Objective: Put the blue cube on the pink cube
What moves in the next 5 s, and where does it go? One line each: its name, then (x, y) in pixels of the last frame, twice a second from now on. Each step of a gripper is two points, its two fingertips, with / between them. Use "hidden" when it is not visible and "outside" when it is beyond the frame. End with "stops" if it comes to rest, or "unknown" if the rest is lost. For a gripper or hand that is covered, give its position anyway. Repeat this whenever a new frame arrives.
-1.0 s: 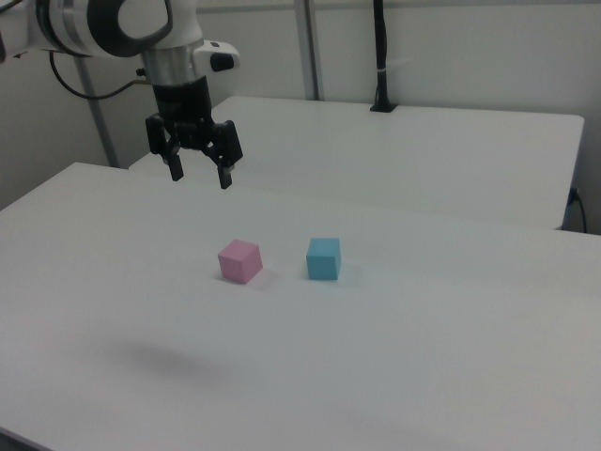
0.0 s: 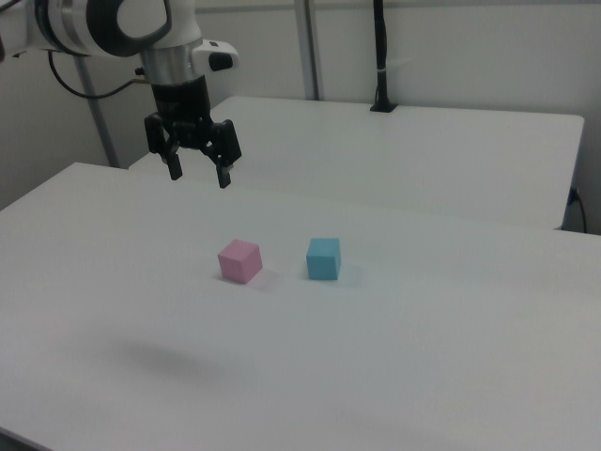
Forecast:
blue cube: (324, 258) (324, 258) (324, 258) (324, 258) (324, 258) (324, 258) (324, 258) (323, 258) (323, 253) (324, 242) (323, 231)
gripper: (225, 184)/(181, 178) (225, 185)/(181, 178) (236, 190)/(190, 187) (305, 207)/(259, 209) (339, 234)/(300, 227) (341, 244)/(306, 235) (345, 251)/(312, 243) (341, 253)/(313, 247) (338, 252)/(318, 248) (341, 249)/(323, 245) (339, 225)/(320, 222)

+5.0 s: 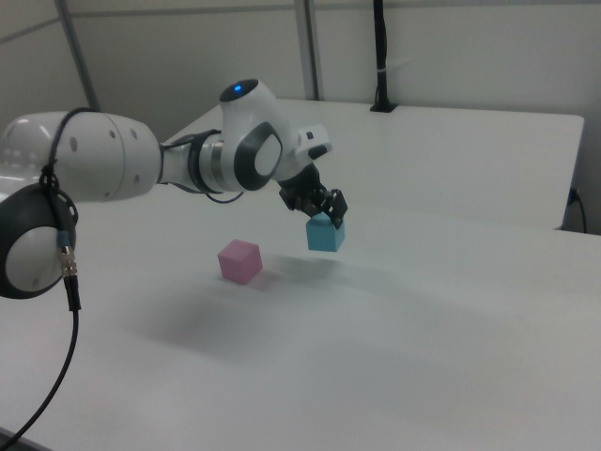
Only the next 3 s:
blue cube: (325, 231) (283, 232) (242, 232) (240, 239) stops
gripper: (341, 227)/(322, 223) (276, 209)/(258, 206) (253, 227)/(236, 222) (252, 226)/(227, 216) (254, 212)/(228, 201) (241, 175)/(216, 165) (215, 166)/(182, 159)

